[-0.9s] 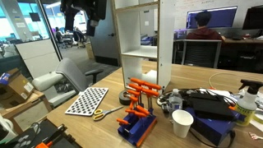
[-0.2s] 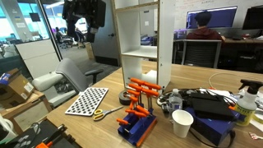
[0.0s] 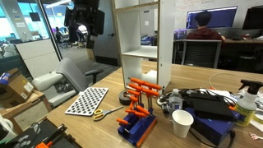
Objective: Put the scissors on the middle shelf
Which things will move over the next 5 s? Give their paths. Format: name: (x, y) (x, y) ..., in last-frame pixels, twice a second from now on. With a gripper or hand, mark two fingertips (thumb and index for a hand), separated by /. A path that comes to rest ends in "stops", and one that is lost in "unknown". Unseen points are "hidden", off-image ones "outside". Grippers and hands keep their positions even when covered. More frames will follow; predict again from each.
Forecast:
yellow-handled scissors: (106, 113) (106, 113) (106, 113) (106, 113) (106, 113) (106, 113) (106, 113) (106, 113) (106, 113) (106, 113) (106, 106)
gripper: (89, 48)/(72, 43) (88, 59)/(77, 51) (92, 73)/(87, 64) (104, 90)/(101, 80) (110, 108)/(106, 99) (114, 109)/(110, 101) (113, 114)/(109, 106) (112, 116)/(109, 108) (110, 117)/(107, 109) (108, 116)/(106, 111) (109, 114)/(108, 112)

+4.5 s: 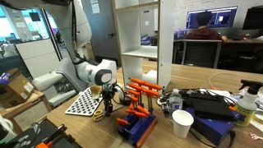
yellow-handled scissors: (106, 113) (106, 105) (106, 97) (107, 70) (115, 51) (129, 43) (138, 48) (141, 51) stops
human hand: outside outside outside outside outside (9, 67)/(12, 69) (13, 70)/(16, 74) (13, 72)/(17, 75) (1, 70)/(4, 74) outside outside
gripper: (108, 116)/(107, 112) (109, 114)/(109, 112) (111, 100)/(110, 98) (112, 72)/(111, 71) (117, 41)/(116, 41) (131, 38)/(130, 37) (143, 42)/(142, 42) (145, 45)/(143, 43) (145, 46)/(142, 44) (144, 45)/(138, 42) (143, 45)/(138, 42)

